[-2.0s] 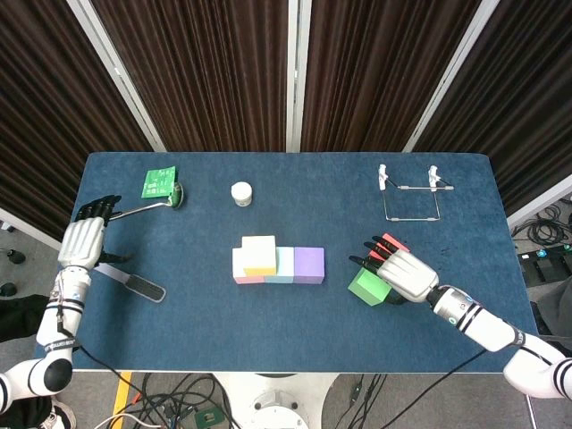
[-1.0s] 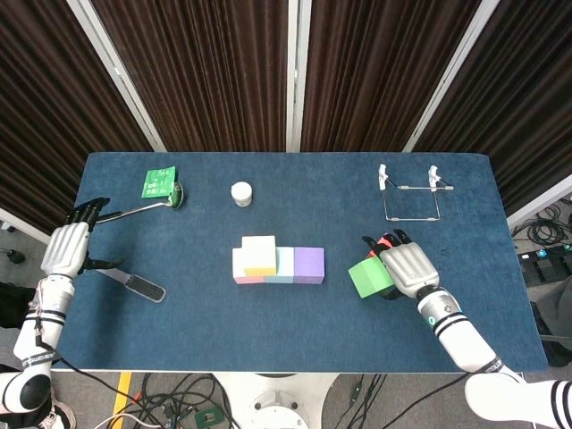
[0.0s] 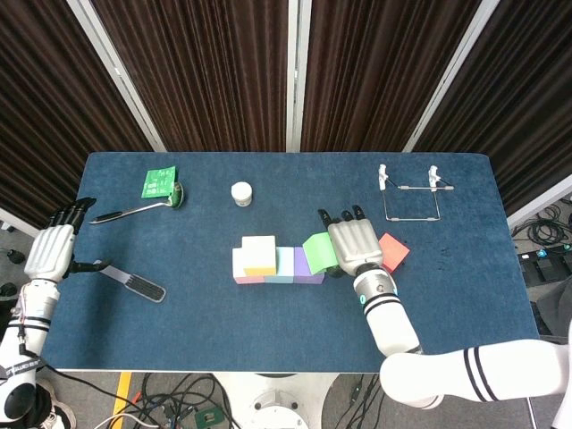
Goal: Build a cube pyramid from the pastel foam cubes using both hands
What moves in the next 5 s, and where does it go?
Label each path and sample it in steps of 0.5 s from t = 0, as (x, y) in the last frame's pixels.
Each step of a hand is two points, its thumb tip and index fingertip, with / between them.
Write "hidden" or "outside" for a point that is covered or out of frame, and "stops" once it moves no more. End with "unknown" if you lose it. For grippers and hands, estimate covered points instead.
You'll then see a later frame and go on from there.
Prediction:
green foam cube: (322, 253) (314, 255) (309, 256) stops
left robot hand: (109, 263)/(96, 199) (100, 264)/(84, 204) (98, 265)/(80, 207) (97, 266)/(78, 209) (98, 267)/(80, 209) (104, 268)/(88, 210) stops
right robot hand: (325, 270)/(320, 210) (315, 273)/(309, 213) (308, 273)/(302, 214) (308, 274)/(301, 216) (312, 272)/(301, 212) (322, 269)/(304, 206) (334, 269)/(316, 210) (335, 271)/(321, 213) (322, 269)/(304, 213) (316, 268)/(296, 214) (314, 266)/(295, 213)

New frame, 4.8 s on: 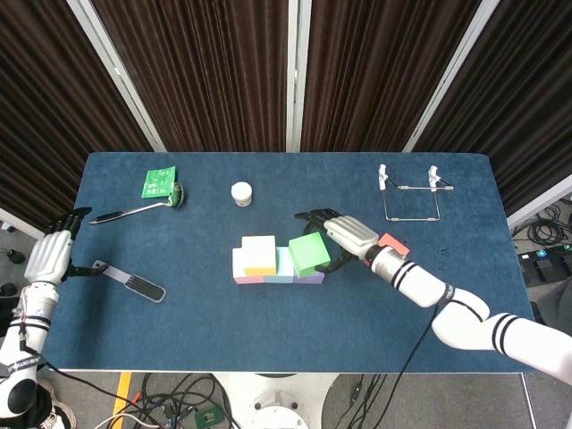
green foam cube: (309, 255) (308, 252) (315, 248) (307, 253) (300, 254) (298, 255) (294, 254) stops
left robot hand: (107, 265)/(92, 208) (106, 265)/(89, 209) (104, 262)/(89, 201) (108, 268)/(98, 206) (106, 273)/(97, 211) (105, 274)/(97, 214) stops
right robot hand: (315, 268)/(295, 215) (312, 264)/(295, 209) (317, 263)/(305, 205) (307, 269)/(302, 211) (301, 269)/(293, 212) (298, 270)/(291, 213) (294, 268)/(287, 212) stops

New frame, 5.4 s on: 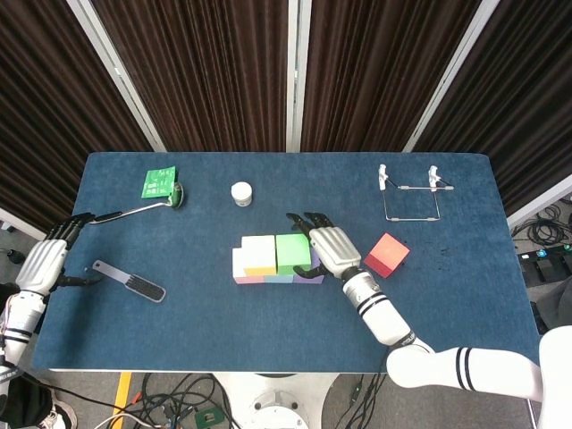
right robot hand: (294, 267)/(287, 214) (294, 272)/(284, 217) (290, 272)/(279, 217) (287, 267)/(277, 214) (287, 267)/(277, 214) (287, 268)/(276, 214) (285, 268)/(275, 215) (283, 267)/(273, 216) (284, 268)/(274, 216) (288, 271)/(277, 217) (298, 274)/(287, 218)

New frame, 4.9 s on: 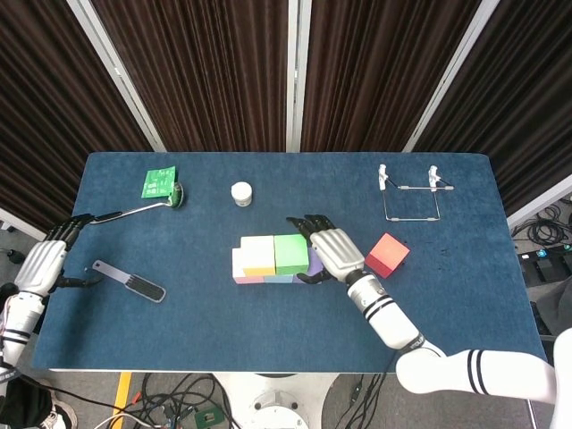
red foam cube: (386, 256) (386, 256) (386, 256) (386, 256) (386, 256) (386, 256) (386, 256) (386, 256) (383, 252) (367, 240) (336, 223)
left robot hand: (103, 278)/(94, 216) (104, 278)/(96, 216) (103, 279)/(95, 217) (103, 278)/(95, 216) (103, 277)/(95, 215) (105, 273)/(96, 213) (106, 273)/(96, 213) (108, 272)/(99, 212) (109, 271)/(100, 211) (104, 270)/(92, 210) (95, 271)/(78, 209)
right robot hand: (298, 274)/(286, 218) (300, 273)/(291, 218) (299, 270)/(292, 216) (302, 270)/(295, 215) (322, 269)/(314, 214) (394, 270)/(381, 215) (413, 270)/(389, 221) (401, 274)/(373, 230) (389, 271)/(362, 225) (371, 259)/(350, 204) (338, 245)/(326, 178)

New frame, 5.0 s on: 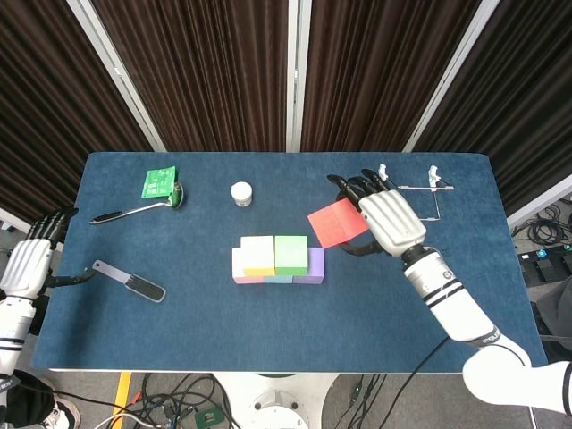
red foam cube: (338, 223) (303, 224) (301, 231) (292, 225) (285, 239) (278, 240) (271, 241) (275, 244) (273, 245) (274, 245) (277, 244)
right robot hand: (340, 245)/(327, 177) (309, 247)/(308, 200) (306, 252)/(307, 209) (293, 242)/(308, 203) (286, 254)/(302, 217) (279, 255)/(295, 217) (274, 256)/(287, 220) (277, 258)/(291, 222) (274, 260)/(289, 223) (276, 260)/(287, 221) (282, 259)/(288, 211)

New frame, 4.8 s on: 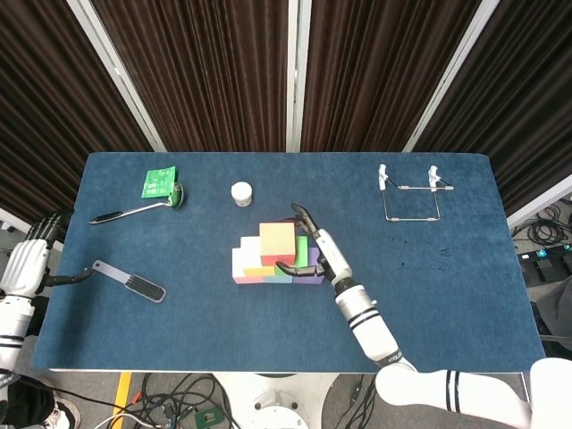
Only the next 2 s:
left robot hand: (93, 270)/(74, 209) (94, 269)/(76, 209) (95, 268)/(77, 208) (93, 267)/(74, 207) (84, 269)/(59, 208)
right robot hand: (276, 263)/(285, 219) (290, 253)/(294, 200) (309, 245)/(300, 175) (376, 229)/(369, 158) (467, 259)/(476, 190)

